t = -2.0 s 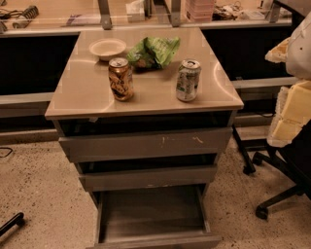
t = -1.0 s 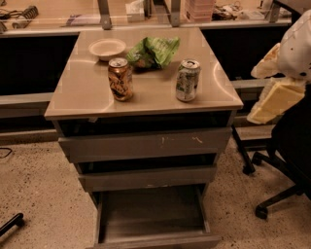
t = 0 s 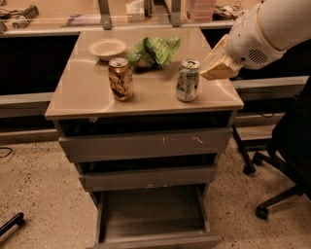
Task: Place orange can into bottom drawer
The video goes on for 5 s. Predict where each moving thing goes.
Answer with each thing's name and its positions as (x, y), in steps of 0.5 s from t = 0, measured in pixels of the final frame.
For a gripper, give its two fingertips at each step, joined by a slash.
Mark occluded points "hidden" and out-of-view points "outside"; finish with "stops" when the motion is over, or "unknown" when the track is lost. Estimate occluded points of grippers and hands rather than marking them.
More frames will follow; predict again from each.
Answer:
robot gripper with yellow fingers: (202, 74)/(202, 68) (190, 71)/(189, 65) (165, 63)/(164, 58) (141, 56)/(142, 51) (130, 60)/(134, 45) (125, 71)/(134, 40) (120, 81)/(135, 35) (117, 84)/(131, 39) (115, 87)/(128, 44) (113, 88)/(125, 48) (110, 87)/(120, 53)

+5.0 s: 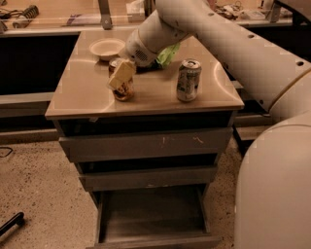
orange soda can: (121, 79) (121, 79) (120, 82) (119, 88) (122, 100) (127, 118) (135, 142) (142, 167) (146, 176) (150, 189) (151, 197)
robot gripper with yellow fingers: (110, 87)/(120, 53) (112, 80)/(115, 62) (111, 84)/(114, 64) (110, 91)/(112, 69) (113, 104)/(116, 78) (118, 121)/(122, 94) (124, 146)/(130, 119) (133, 172)/(136, 146) (137, 182)/(140, 157) (142, 197)/(144, 173) (144, 205)/(145, 181)

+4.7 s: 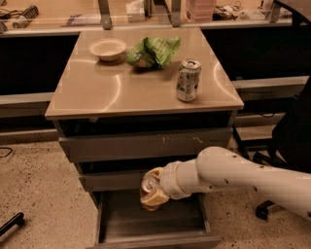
orange soda can: (151, 194) (151, 198) (152, 203) (155, 210) (158, 217) (159, 219) (157, 218) (155, 214) (154, 211) (154, 209) (153, 208)
robot gripper with yellow fingers: (143, 202)/(145, 178) (144, 207)/(146, 183) (145, 211)/(147, 188) (148, 218)/(150, 195) (151, 226)/(153, 204) (152, 229)/(154, 208) (151, 227)/(152, 207) (149, 223)/(150, 204) (149, 220)/(150, 202) (149, 218)/(150, 201) (148, 216)/(149, 200)

